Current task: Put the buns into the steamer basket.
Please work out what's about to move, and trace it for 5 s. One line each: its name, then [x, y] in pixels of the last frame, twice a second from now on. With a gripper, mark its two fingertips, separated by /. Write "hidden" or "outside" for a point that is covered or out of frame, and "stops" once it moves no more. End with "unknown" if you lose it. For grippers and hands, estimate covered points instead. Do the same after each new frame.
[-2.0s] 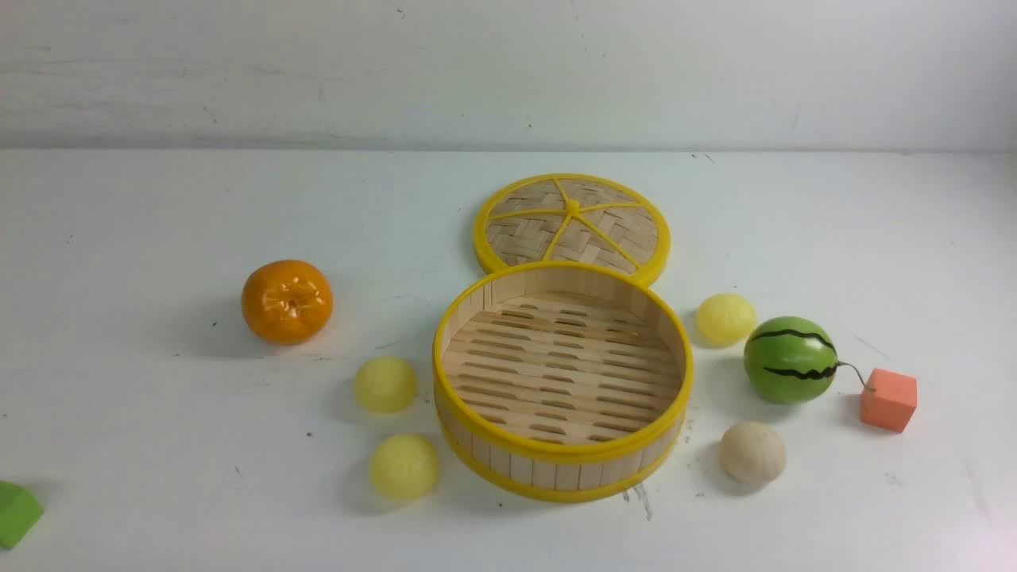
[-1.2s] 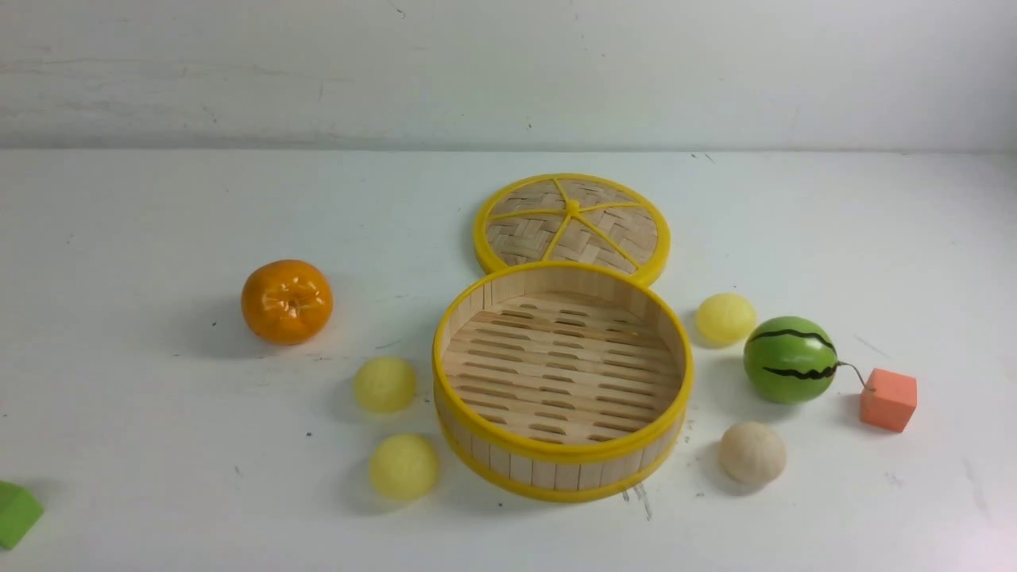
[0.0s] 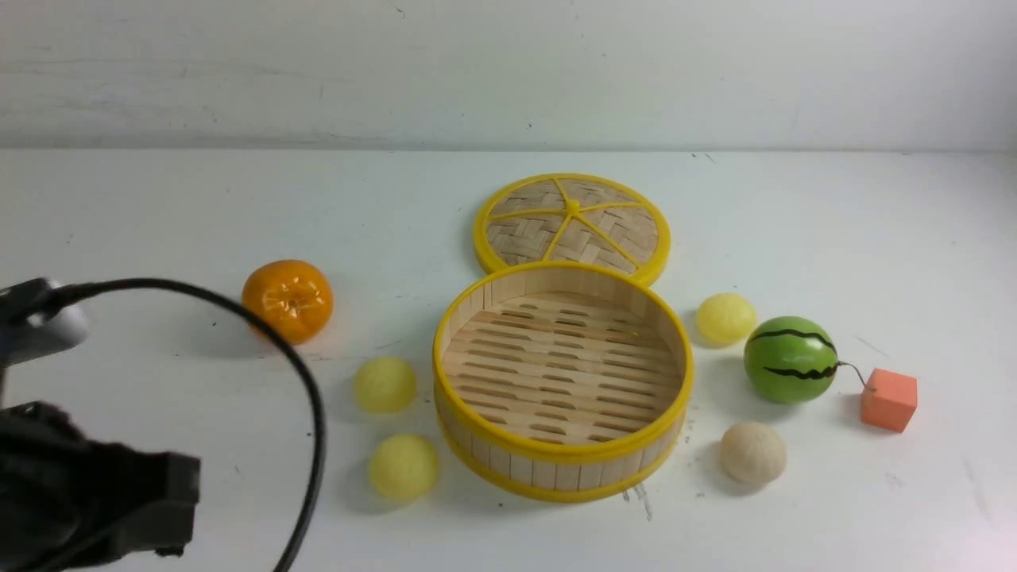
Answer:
yellow bun: [404, 467] [404, 467] [404, 467] [417, 444] [434, 415] [451, 386] [485, 370] [495, 363] stops
yellow bun: [385, 384] hidden hidden hidden hidden [385, 384] [385, 384] [385, 384] [385, 384] [386, 374] [390, 348]
robot's left gripper: [167, 528]/[167, 528] [417, 460]/[417, 460] [397, 435]/[417, 442] [400, 430]/[428, 440] [397, 451]/[424, 461] [415, 417]/[415, 417] [503, 342]/[503, 342] [447, 281]/[498, 302] [360, 364]/[374, 367] [374, 356]/[399, 363] [382, 372]/[391, 375]

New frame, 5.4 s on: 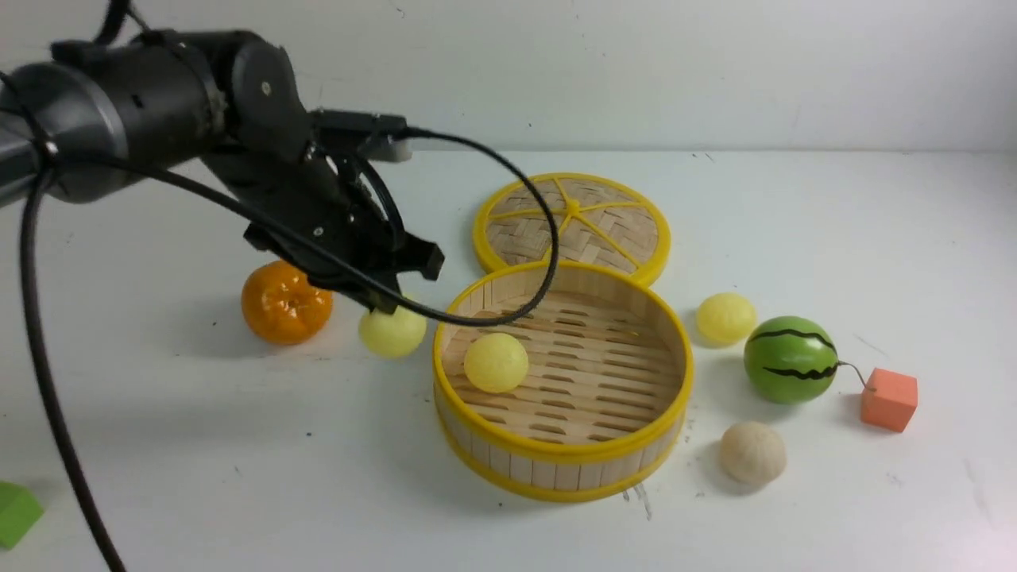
yellow bun: [392, 327] [482, 382] [539, 415] stops
robot's left gripper: [392, 305]/[392, 305] [553, 366]/[553, 366] [518, 371]/[553, 386] [423, 206]/[423, 206] [205, 487]/[205, 487] [170, 543]/[170, 543] [174, 558]/[174, 558] stops
robot's right gripper: outside outside outside outside outside outside outside [881, 493]/[911, 499] [753, 428]/[780, 425] [738, 424]/[767, 421] [736, 433]/[763, 430]

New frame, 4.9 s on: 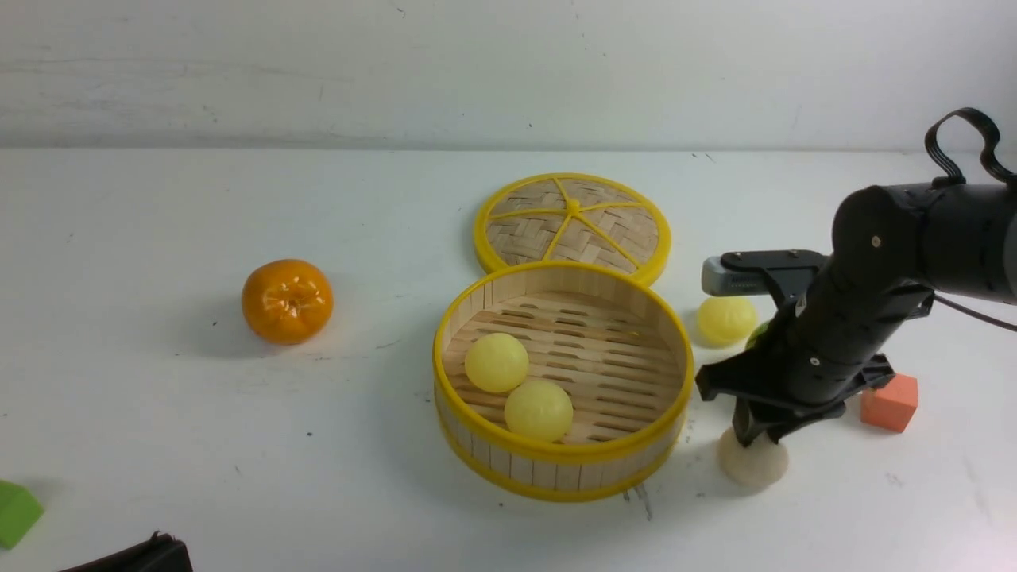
white bun: [752, 456] [697, 426] [642, 396] [619, 383] stops
yellow bun: [725, 319] [725, 319] [725, 319] [725, 319] [725, 319] [726, 319] [726, 319] [703, 280] [636, 293] [580, 325] [577, 322]
robot's right gripper: [736, 433]/[764, 430] [754, 434]/[755, 434] [630, 333]/[632, 333] [596, 353]/[639, 345] [734, 281]/[767, 279] [710, 284]/[736, 284] [716, 298]/[733, 297] [726, 257]/[726, 257] [585, 272]/[587, 272] [573, 280]/[608, 272] [815, 247]/[831, 245]

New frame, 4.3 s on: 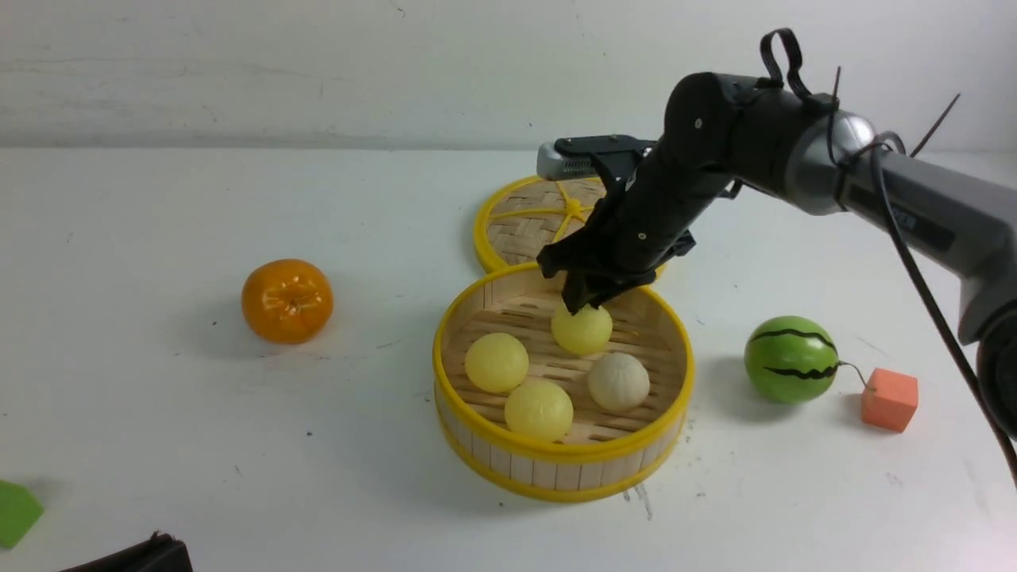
robot's left gripper: [173, 558]/[177, 560] [173, 558]/[177, 560] [173, 558]/[177, 560] [173, 558]/[177, 560] [173, 558]/[177, 560] [173, 558]/[177, 561] [171, 557]/[178, 562] [118, 519]/[127, 523] outside stops
robot's right gripper: [567, 302]/[587, 298] [696, 183]/[726, 178] [920, 392]/[935, 391] outside outside outside outside outside stops

